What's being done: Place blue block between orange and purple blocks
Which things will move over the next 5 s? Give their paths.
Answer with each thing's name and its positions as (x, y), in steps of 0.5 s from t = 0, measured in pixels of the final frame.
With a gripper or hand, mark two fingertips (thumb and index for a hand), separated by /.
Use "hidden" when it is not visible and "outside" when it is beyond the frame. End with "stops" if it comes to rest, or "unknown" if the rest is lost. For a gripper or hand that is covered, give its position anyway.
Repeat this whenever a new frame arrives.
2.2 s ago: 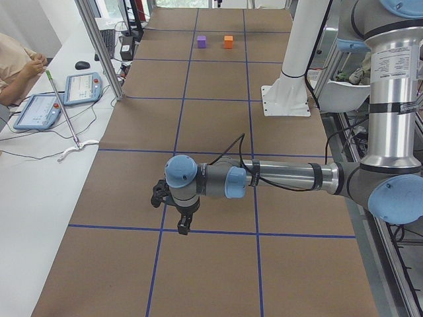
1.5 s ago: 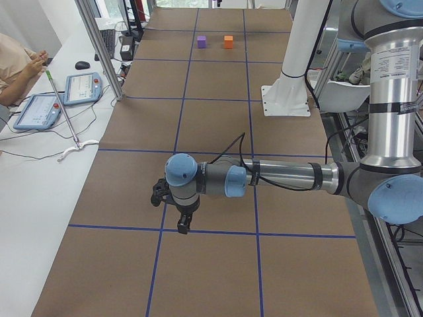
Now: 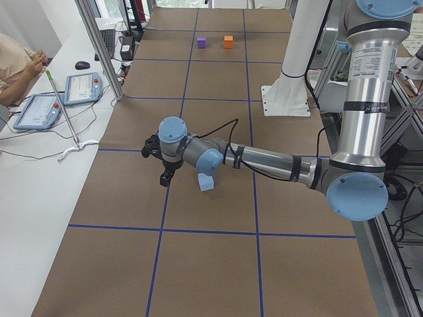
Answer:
light blue block: (206, 182) (206, 182) (206, 182) (206, 182) (206, 182) (206, 182) (205, 181) (204, 179) (204, 177) (198, 146) (193, 116)
robot's left gripper: (168, 185)/(179, 167) (190, 187)/(193, 170) (197, 189)/(198, 172) (203, 190)/(203, 173) (205, 189)/(204, 172) (205, 188)/(205, 171) (208, 189)/(207, 172) (207, 190)/(207, 174) (203, 184)/(204, 174) (195, 157)/(198, 147) (193, 120)/(195, 111)

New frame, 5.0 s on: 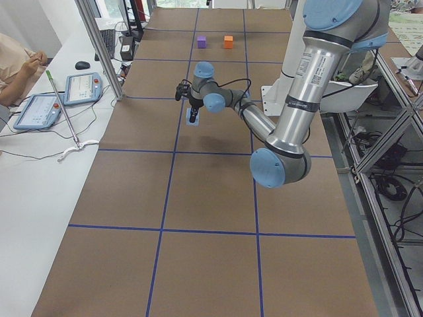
light blue block: (192, 117) (197, 108) (201, 99) (204, 95) stops
robot's left gripper: (192, 123)/(194, 114) (202, 102)/(203, 95) (203, 98)/(205, 92) (202, 97)/(204, 88) (190, 86)/(194, 75) (181, 106)/(187, 95) (170, 150)/(179, 136) (178, 216)/(187, 194) (187, 235)/(195, 209) stops
robot's right gripper: (208, 6)/outside (208, 6)/outside (208, 6)/(204, 0) (208, 6)/(204, 0) (202, 8)/(199, 3) (195, 27)/(195, 23) (199, 56)/(200, 49) (201, 81)/(202, 71) (202, 95)/(203, 86) (205, 101)/(206, 91) (203, 101)/(204, 93)

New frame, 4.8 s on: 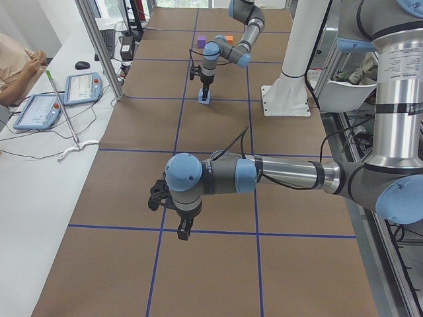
light blue block: (204, 96) (203, 95) (200, 68) (197, 39) (202, 40) (208, 41) (213, 42) stops
robot's left gripper: (187, 234)/(195, 209) (187, 234)/(195, 209) (187, 236)/(195, 211) (184, 243)/(192, 217) (182, 244)/(191, 219) stops
robot's right gripper: (204, 101)/(205, 91) (201, 98)/(202, 92) (194, 70)/(195, 64) (197, 42)/(197, 37) (208, 35)/(208, 30) (211, 37)/(212, 33) (213, 44)/(213, 40) (214, 45)/(214, 41) (214, 46)/(214, 38) (212, 40)/(211, 33) (206, 21)/(205, 14)

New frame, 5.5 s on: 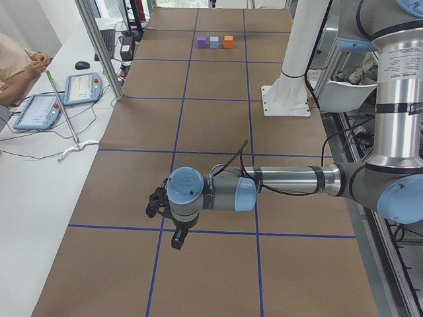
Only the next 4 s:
human hand on the left: (45, 59)/(50, 63) (30, 44)/(33, 44) (15, 29)/(16, 24) (1, 15)/(0, 7) stops
robot's left gripper: (180, 243)/(191, 218) (183, 248)/(193, 223) (184, 250)/(193, 225) (185, 250)/(194, 225) (186, 250)/(195, 225) stops

